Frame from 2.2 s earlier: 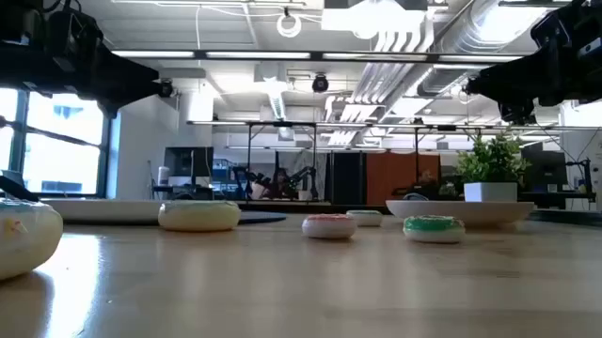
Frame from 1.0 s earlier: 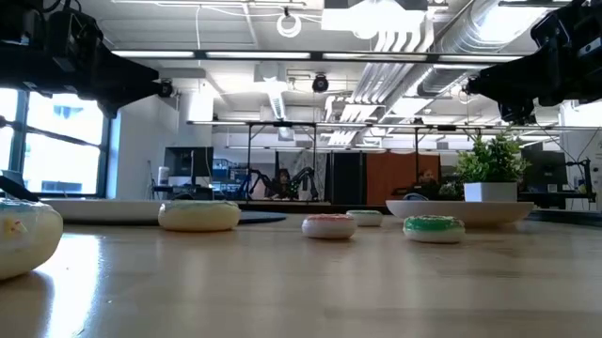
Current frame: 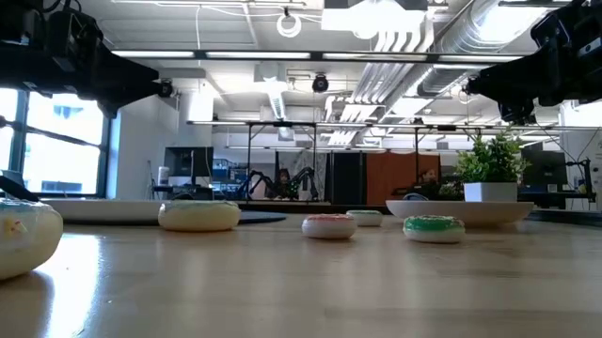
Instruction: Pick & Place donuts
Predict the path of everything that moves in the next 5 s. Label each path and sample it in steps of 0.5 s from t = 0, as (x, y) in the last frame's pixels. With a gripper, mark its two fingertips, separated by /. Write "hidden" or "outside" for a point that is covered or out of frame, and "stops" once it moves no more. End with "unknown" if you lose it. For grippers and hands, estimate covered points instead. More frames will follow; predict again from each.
large donut with pale blue icing: (199, 216) (199, 216) (199, 216) (199, 216) (199, 216) (199, 216) (199, 216) (199, 216) (199, 216) (186, 155) (154, 139)
robot's left gripper: (162, 93)/(158, 83) (162, 93)/(158, 83) (163, 85)/(159, 73) (162, 71)/(155, 57) (162, 67)/(160, 52) (166, 57)/(167, 45) (198, 124)/(195, 114) (197, 186)/(188, 176) (193, 218)/(181, 219) (190, 148)/(188, 147) (140, 118)/(139, 118)
robot's right gripper: (480, 77)/(470, 86) (480, 77)/(470, 86) (480, 77)/(470, 86) (475, 70)/(468, 79) (476, 49)/(468, 58) (470, 59)/(465, 66) (469, 44)/(466, 50) (467, 51)/(465, 57) (467, 54)/(464, 62) (467, 55)/(464, 63) (464, 66)/(461, 74)

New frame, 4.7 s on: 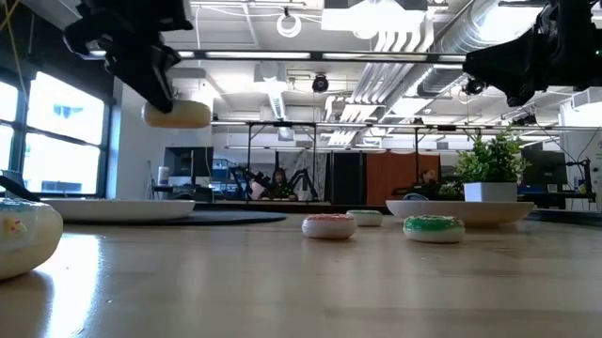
large donut with pale blue icing: (177, 115) (138, 156) (126, 194) (140, 185) (147, 185) (142, 197) (139, 201) (137, 202) stops
large cream donut with decorated icing: (8, 238) (8, 238) (8, 238) (8, 238) (8, 238) (8, 238) (8, 238) (8, 238) (8, 238) (40, 216) (173, 139)
robot's left gripper: (170, 112)/(168, 112) (137, 155)/(136, 155) (125, 191)/(125, 191) (140, 180)/(139, 181) (151, 173)/(150, 174) (143, 178)/(142, 180) (178, 135)/(171, 127) (132, 106)/(93, 72) (36, 230)/outside (42, 209)/(13, 204) (181, 148)/(181, 147)
robot's right gripper: (466, 59)/(463, 67) (464, 67)/(461, 74) (464, 68)/(461, 76) (464, 68)/(460, 76) (464, 68)/(460, 76) (464, 68)/(461, 76) (464, 70)/(461, 78) (464, 75)/(461, 83) (467, 60)/(462, 69) (471, 39)/(465, 47) outside/(477, 11)

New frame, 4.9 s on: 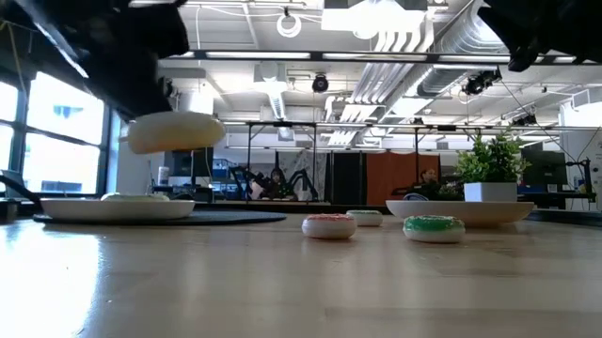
large cream donut with decorated icing: (175, 132) (167, 165) (152, 188) (158, 191) stops
white plate: (118, 210) (118, 210) (119, 210) (129, 210) (134, 210) stops
robot's left gripper: (183, 139)/(183, 139) (166, 162)/(167, 162) (151, 185)/(152, 185) (148, 189)/(157, 192) (160, 182)/(168, 183) (210, 145)/(217, 143) (228, 134)/(234, 131) stops
robot's right gripper: outside/(478, 9) (482, 1)/(477, 12) (481, 4)/(475, 15) (481, 4)/(475, 16) (481, 4)/(475, 16) (463, 36)/(462, 46) (435, 42)/(428, 52) (540, 89)/(517, 106) outside outside outside

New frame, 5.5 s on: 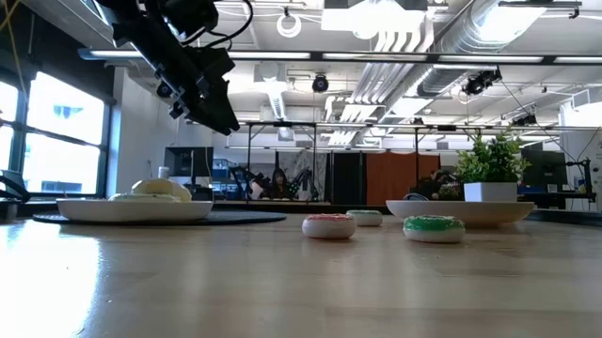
large donut with pale blue icing: (145, 204) (145, 204) (145, 204) (145, 204) (145, 204) (145, 204) (145, 204) (144, 204) (144, 204) (155, 204) (167, 205)
large pink donut with chocolate drizzle: hidden hidden (349, 85) (249, 122) (170, 152) (171, 152) (165, 149) (154, 145) (128, 148) (103, 170) (113, 180)
white plate: (134, 210) (134, 210) (134, 210) (134, 210) (134, 210) (134, 210) (134, 210) (134, 210) (134, 210) (142, 211) (151, 211)
robot's left gripper: (230, 132)/(237, 128) (244, 115)/(251, 111) (219, 85)/(227, 84) (195, 64)/(202, 64) (138, 105)/(145, 103) (156, 127)/(164, 120) (154, 138)/(161, 132) (148, 139)/(148, 139) (112, 116)/(112, 116) (103, 151)/(103, 151) (100, 165)/(101, 163)
robot's right gripper: outside (531, 103)/(530, 103) (357, 81)/(357, 81) (224, 115)/(224, 115) (180, 140)/(181, 140) (182, 139)/(183, 139) (173, 127)/(173, 128) (170, 133)/(177, 134) (210, 135)/(219, 135) (254, 160)/(260, 158) (253, 160)/(260, 158)

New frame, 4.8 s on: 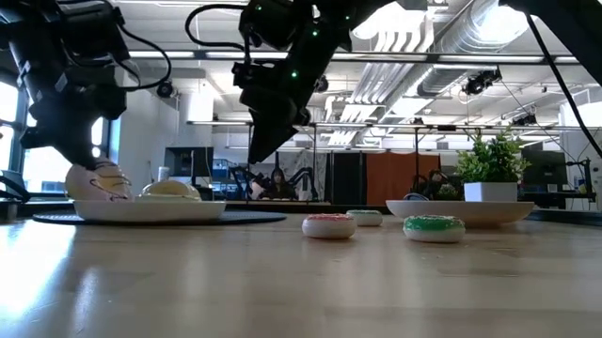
large donut with pale blue icing: (166, 205) (171, 205) (176, 205) (185, 205) (204, 205) stops
large cream donut with decorated icing: (170, 193) (177, 194) (182, 194) (187, 195) (198, 195) stops
large pink donut with chocolate drizzle: (99, 186) (127, 173) (144, 165) (158, 167) (167, 175) (165, 182) (160, 188) (155, 194) stops
small white donut with green icing: (364, 218) (364, 218) (364, 218) (364, 218) (364, 218) (364, 218) (364, 218) (364, 218) (364, 218) (365, 219) (380, 198)
white plate: (150, 211) (154, 211) (159, 211) (166, 211) (184, 211) stops
robot's left gripper: (89, 168)/(89, 168) (121, 152)/(124, 147) (140, 144)/(141, 140) (145, 164)/(147, 159) (137, 173)/(142, 165) (139, 153)/(145, 145) (205, 105)/(205, 95) (195, 117)/(196, 108) (203, 130)/(204, 122) (212, 131)/(214, 124) (212, 132)/(214, 124)
robot's right gripper: (254, 160)/(260, 158) (253, 160)/(260, 158) (254, 160)/(259, 158) (254, 160)/(259, 158) (245, 156)/(251, 154) (213, 133)/(217, 134) (322, 95)/(320, 97) (360, 127)/(357, 131) (368, 207)/(365, 203) (369, 221)/(367, 217) (361, 192)/(361, 192)

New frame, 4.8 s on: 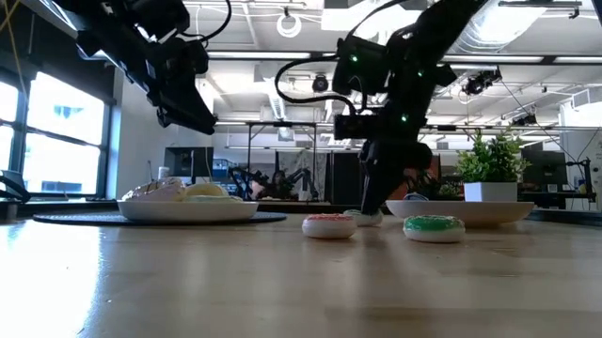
small white donut with green icing: (363, 218) (404, 169) (443, 192) hidden hidden hidden hidden hidden hidden hidden hidden
small green donut with sprinkles: (434, 229) (434, 229) (434, 229) (434, 229) (434, 229) (428, 223) (419, 212) (413, 191) (426, 178) (420, 205) hidden
robot's right gripper: (365, 215)/(364, 214) (407, 163)/(407, 163) (441, 184)/(441, 184) (450, 201)/(450, 197) (394, 161)/(393, 165) (417, 176)/(403, 179) (431, 222)/(419, 222) (404, 179)/(403, 179) (433, 176)/(433, 176) (428, 189)/(430, 187) (436, 131)/(432, 136)

